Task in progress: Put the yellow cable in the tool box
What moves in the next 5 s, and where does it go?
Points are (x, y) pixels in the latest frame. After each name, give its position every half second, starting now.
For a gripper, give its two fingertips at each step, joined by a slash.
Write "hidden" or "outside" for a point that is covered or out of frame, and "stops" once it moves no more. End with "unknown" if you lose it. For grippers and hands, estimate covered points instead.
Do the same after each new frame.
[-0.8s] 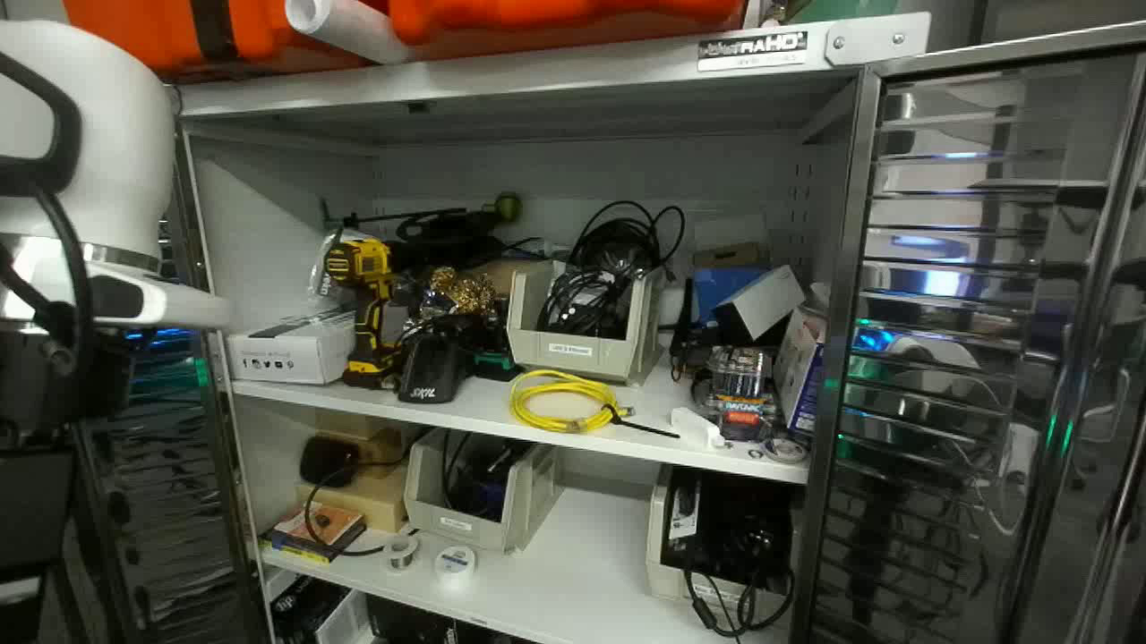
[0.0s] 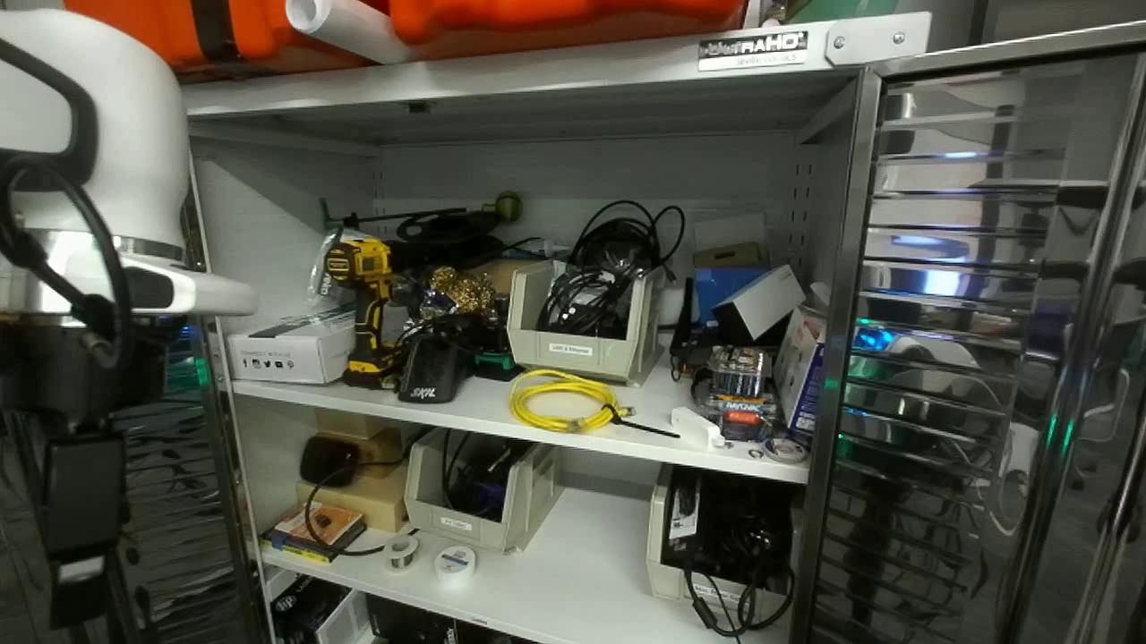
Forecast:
coiled yellow cable: (566, 401) (566, 401) (566, 401) (566, 401) (566, 401) (552, 403) (532, 405) (516, 405) (541, 359) (562, 319) (570, 305)
gripper: (84, 617)/(81, 566) (370, 518)/(345, 468) (547, 473)/(509, 427) (607, 440)/(571, 402) (621, 442)/(588, 404) (600, 443)/(577, 415) (584, 440)/(579, 433) (540, 429)/(536, 423) (545, 358)/(540, 352) (603, 331)/(597, 327) (624, 271)/(618, 267)

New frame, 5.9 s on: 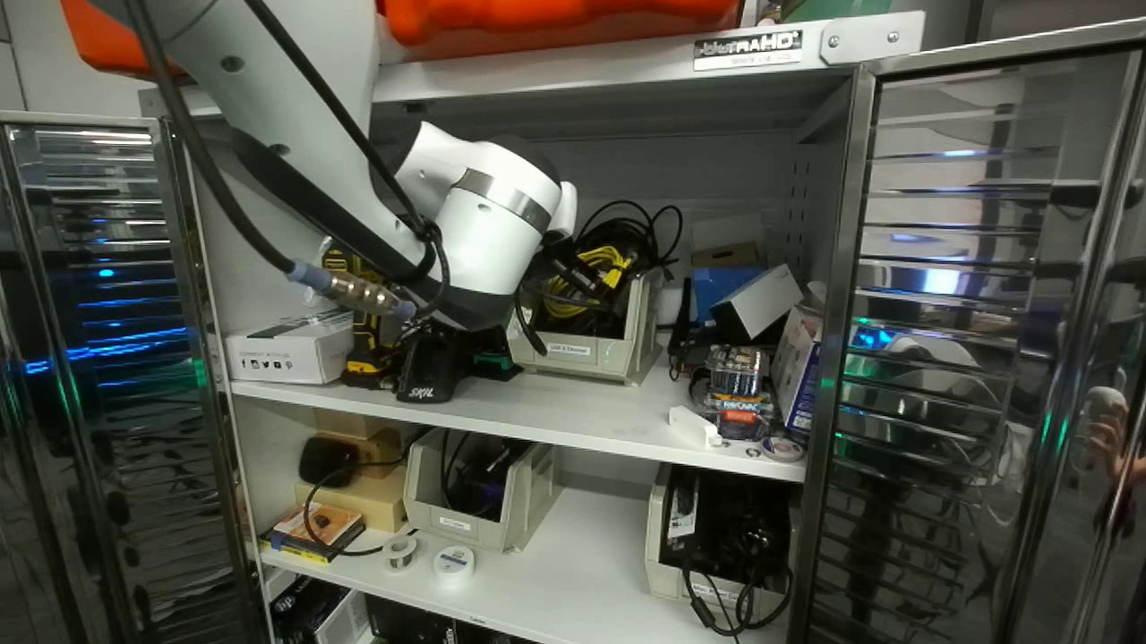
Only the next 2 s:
gripper: (609, 295)/(605, 291) (608, 290)/(592, 278) (590, 304)/(560, 281) (518, 378)/(493, 348) (395, 431)/(374, 389)

